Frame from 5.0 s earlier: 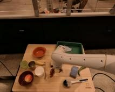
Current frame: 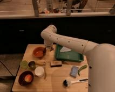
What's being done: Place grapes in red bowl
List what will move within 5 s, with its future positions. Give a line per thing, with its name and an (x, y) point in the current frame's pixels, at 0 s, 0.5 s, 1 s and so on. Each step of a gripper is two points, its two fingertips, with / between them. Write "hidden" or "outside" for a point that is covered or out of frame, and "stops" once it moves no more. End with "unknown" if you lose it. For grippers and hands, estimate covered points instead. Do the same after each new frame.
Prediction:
bunch of dark red grapes: (47, 51) (46, 50) (45, 50) (45, 50) (44, 50) (44, 50) (43, 49) (43, 49) (42, 49) (42, 49) (41, 49)
robot's right gripper: (48, 51)/(48, 50) (46, 50)/(46, 49) (45, 50)/(45, 49) (44, 50)/(44, 49) (43, 50)/(43, 49) (42, 50)/(42, 49) (42, 49)/(42, 49) (42, 49)/(42, 49) stops

